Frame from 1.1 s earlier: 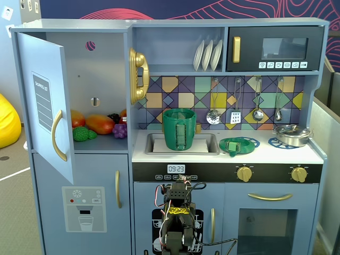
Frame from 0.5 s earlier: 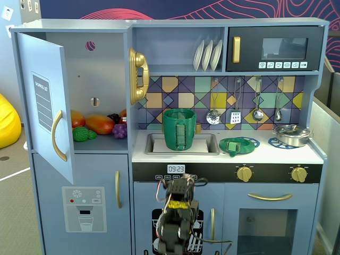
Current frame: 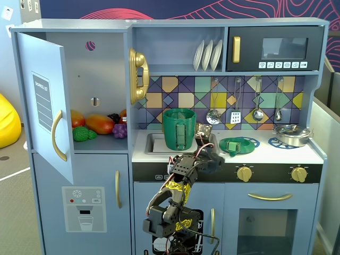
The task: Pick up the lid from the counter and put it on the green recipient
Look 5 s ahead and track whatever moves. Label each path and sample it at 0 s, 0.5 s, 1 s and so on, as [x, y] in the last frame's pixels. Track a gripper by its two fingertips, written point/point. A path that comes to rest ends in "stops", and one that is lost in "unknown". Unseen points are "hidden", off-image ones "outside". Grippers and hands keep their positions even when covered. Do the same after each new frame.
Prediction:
green round lid: [237, 146] [237, 146] [237, 146] [237, 146] [237, 144] [237, 137] [221, 117] [201, 105] [184, 109] [179, 111] [179, 112]
black robot gripper: [210, 156]/[217, 158] [218, 148]/[233, 152] [223, 149]/[241, 153] [226, 147]/[241, 150] [229, 143]/[241, 145] [229, 136]/[239, 138] [214, 116]/[224, 118] [197, 105]/[206, 106] [181, 109]/[191, 109] [177, 111]/[187, 111] [177, 112]/[187, 112]

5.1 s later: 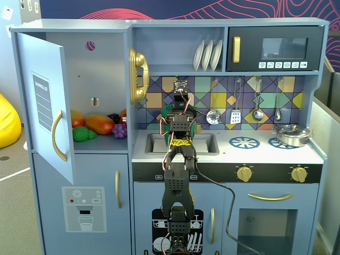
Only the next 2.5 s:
black robot gripper: [177, 113]/[187, 113] [174, 113]/[189, 113] [170, 107]/[189, 107] [168, 127]/[187, 127] [172, 162]/[185, 162] [178, 189]/[183, 189]

